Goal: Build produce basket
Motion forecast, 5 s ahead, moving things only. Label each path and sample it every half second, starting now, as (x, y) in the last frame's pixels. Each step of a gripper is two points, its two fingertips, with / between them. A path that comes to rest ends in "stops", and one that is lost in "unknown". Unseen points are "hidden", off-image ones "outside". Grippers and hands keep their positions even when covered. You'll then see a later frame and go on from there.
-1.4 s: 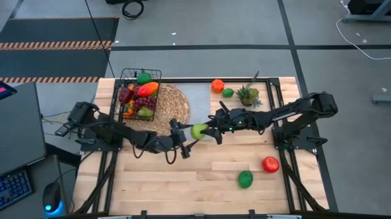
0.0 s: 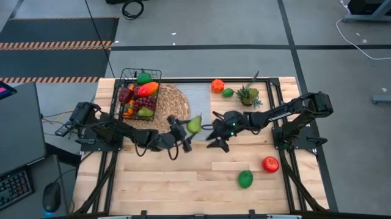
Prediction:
green pear: (194, 125) hidden hidden hidden hidden hidden hidden (131, 80) stops
robot's left gripper: (192, 123)/(198, 133) (179, 107)/(188, 116) (151, 79)/(162, 85) (133, 72)/(144, 76) (132, 75)/(144, 81) (137, 75)/(149, 83) (141, 78)/(154, 86) (175, 96)/(185, 106) (196, 115)/(204, 127) (213, 139)/(217, 153) (215, 109)/(220, 119)
robot's right gripper: (206, 145)/(206, 138) (207, 138)/(208, 131) (203, 128)/(204, 120) (202, 128)/(203, 121) (202, 132)/(203, 122) (202, 131)/(203, 121) (204, 127)/(206, 117) (216, 110)/(220, 101) (239, 134)/(242, 126) (249, 136)/(254, 128) (252, 143)/(255, 134)

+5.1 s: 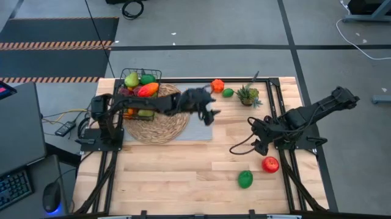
small green lime: (228, 93) (228, 93) (228, 93) (228, 93) (228, 93) (228, 93) (227, 93) (223, 92) (217, 98) stops
robot's left gripper: (215, 102)/(220, 112) (213, 89)/(217, 99) (204, 86)/(208, 95) (201, 83)/(204, 91) (201, 77)/(203, 85) (203, 72)/(205, 81) (203, 77)/(206, 86) (207, 87)/(208, 97) (216, 93)/(215, 103) (218, 96)/(217, 107) (217, 95)/(216, 103)
robot's right gripper: (252, 144)/(256, 135) (245, 129)/(249, 119) (231, 112)/(235, 103) (225, 97)/(228, 88) (227, 98)/(228, 89) (228, 97)/(230, 88) (227, 101)/(229, 94) (223, 99)/(224, 93) (216, 104)/(217, 99) (214, 106)/(214, 101) (217, 105)/(217, 98)

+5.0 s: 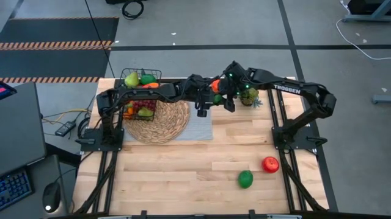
small green lime: (217, 99) hidden hidden hidden hidden hidden hidden hidden hidden (156, 79) (156, 79)
robot's left gripper: (217, 95)/(216, 103) (211, 91)/(210, 99) (209, 90)/(209, 98) (186, 74)/(188, 82) (156, 67)/(161, 73) (148, 71)/(154, 75) (154, 76)/(160, 83) (152, 75)/(159, 84) (148, 70)/(156, 78) (165, 65)/(172, 75) (169, 69)/(176, 79)
robot's right gripper: (217, 105)/(217, 98) (224, 100)/(225, 91) (224, 98)/(226, 89) (223, 94)/(225, 86) (221, 96)/(223, 88) (220, 97)/(222, 89) (220, 97)/(222, 89) (218, 92)/(221, 85) (220, 91)/(223, 84) (217, 90)/(221, 83) (216, 90)/(220, 81)

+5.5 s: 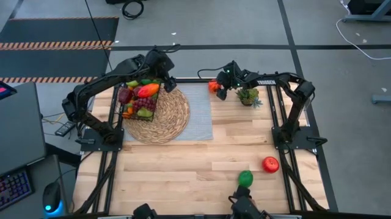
orange bell pepper: (214, 86) (211, 89) (205, 93) (221, 92) (224, 92) (222, 93) (209, 93) (200, 94) (196, 95) (195, 95) (193, 92)
robot's left gripper: (169, 69)/(176, 79) (167, 70)/(174, 80) (179, 75)/(181, 87) (180, 76)/(182, 89) (179, 76)/(182, 89) (179, 77)/(182, 89) (180, 76)/(181, 89) (185, 81)/(183, 94) (193, 88)/(190, 101) (196, 88)/(192, 102) (191, 88)/(190, 98)
robot's right gripper: (215, 91)/(219, 83) (211, 93)/(214, 86) (203, 91)/(204, 84) (214, 88)/(218, 79) (221, 97)/(227, 87) (222, 98)/(228, 88) (211, 98)/(216, 89) (199, 93)/(195, 86) (196, 99)/(190, 91) (194, 95)/(188, 87) (197, 86)/(192, 79)

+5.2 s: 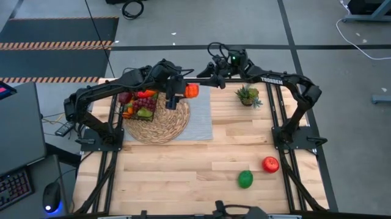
orange bell pepper: (191, 91) (167, 84) (148, 78) hidden hidden hidden (144, 79) stops
robot's left gripper: (189, 86)/(187, 97) (167, 81)/(169, 91) (139, 71)/(147, 78) (139, 73)/(148, 81) (150, 75)/(158, 84) (186, 93)/(190, 105) (197, 113)/(199, 124) (203, 128)/(203, 140) (203, 137)/(202, 150) (203, 139)/(202, 151) (203, 141)/(201, 154)
robot's right gripper: (200, 83)/(196, 77) (203, 87)/(200, 80) (201, 89)/(199, 82) (202, 95)/(200, 87) (200, 91)/(201, 83) (216, 109)/(219, 98) (241, 134)/(247, 123) (256, 156)/(264, 146) (269, 167)/(278, 157) (271, 167)/(275, 162) (273, 163)/(273, 162)

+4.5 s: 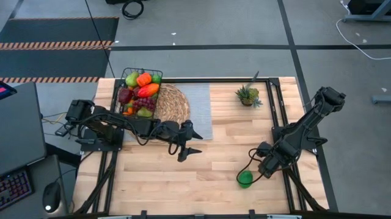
red apple: hidden hidden (244, 158) (210, 145) (194, 136) (192, 138) stops
robot's left gripper: (203, 139)/(202, 151) (203, 141)/(201, 154) (201, 142)/(200, 155) (191, 142)/(190, 154) (186, 136)/(187, 148) (185, 132)/(187, 143) (186, 128)/(189, 139) (192, 134)/(193, 147) (192, 126)/(194, 138) (193, 129)/(196, 141) (190, 132)/(192, 144)
robot's right gripper: (271, 167)/(275, 162) (273, 163)/(273, 162) (249, 153)/(249, 153) (214, 142)/(214, 141) (198, 132)/(199, 132) (195, 129)/(196, 128) (199, 133)/(200, 126) (210, 120)/(213, 113) (212, 128)/(214, 121) stops

